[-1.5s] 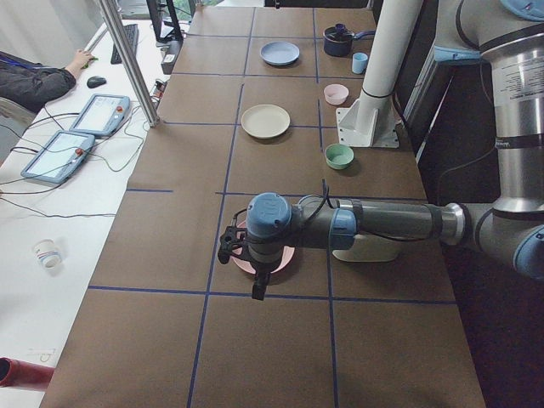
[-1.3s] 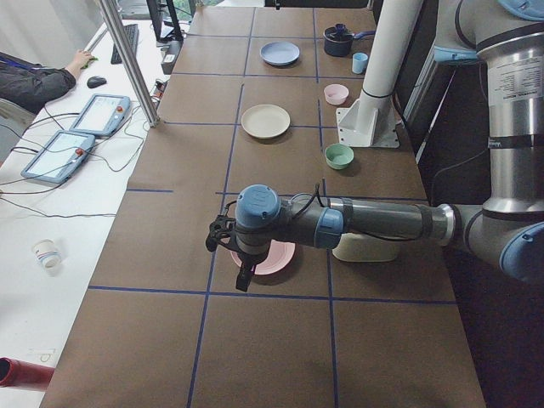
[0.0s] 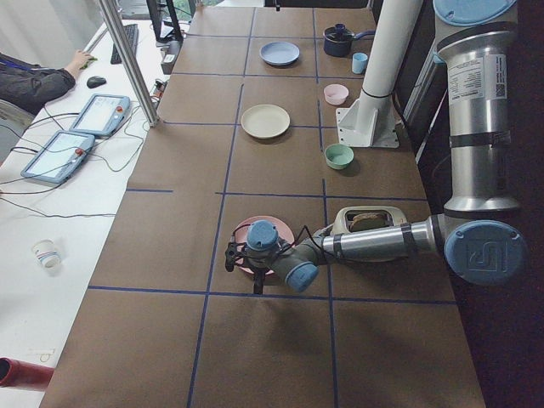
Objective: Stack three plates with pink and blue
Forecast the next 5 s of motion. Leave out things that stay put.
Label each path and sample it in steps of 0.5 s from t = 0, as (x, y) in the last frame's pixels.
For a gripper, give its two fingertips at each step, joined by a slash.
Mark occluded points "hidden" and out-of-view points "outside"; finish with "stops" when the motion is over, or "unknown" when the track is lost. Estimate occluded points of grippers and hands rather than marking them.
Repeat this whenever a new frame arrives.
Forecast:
pink plate: (263, 245) (264, 244) (262, 229) (254, 183) (253, 138) (262, 119) stops
robot's left gripper: (259, 288)/(262, 263) (262, 282)/(263, 270) (265, 265)/(265, 263) (254, 210)/(254, 209) (254, 157)/(254, 156) (266, 137)/(266, 136) (272, 134)/(271, 129) (263, 153)/(262, 136) (254, 197)/(261, 177) (255, 258)/(264, 232) (265, 293)/(271, 262)

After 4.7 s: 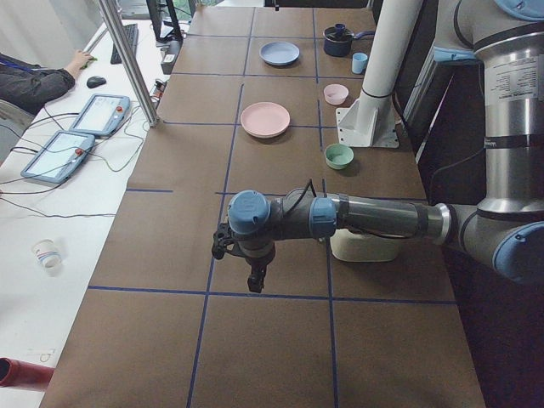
blue plate: (280, 53) (280, 53) (280, 53) (278, 53) (271, 55) (264, 57) (266, 77) (269, 98) (269, 110) (268, 113) (266, 116)
robot's left gripper: (261, 285)/(268, 255) (266, 294)/(271, 262) stops
robot's right gripper: (279, 13)/(277, 7) (278, 27)/(278, 21) (279, 46)/(279, 40) (280, 48)/(280, 46) (281, 48)/(281, 47) (268, 50)/(268, 50) (266, 71)/(266, 71) (273, 92)/(273, 91) (276, 98)/(276, 98) (273, 101)/(273, 101) (268, 97)/(270, 93)

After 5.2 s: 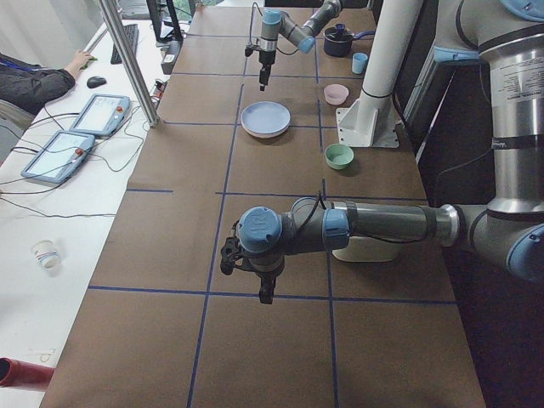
robot's left gripper: (270, 295)/(275, 263) (271, 298)/(275, 266) (266, 302)/(273, 271) (267, 305)/(273, 274) (274, 308)/(279, 276) (276, 309)/(281, 277) stops
robot's right gripper: (263, 91)/(266, 86) (249, 50)/(249, 43) (261, 12)/(258, 5) (280, 4)/outside stops

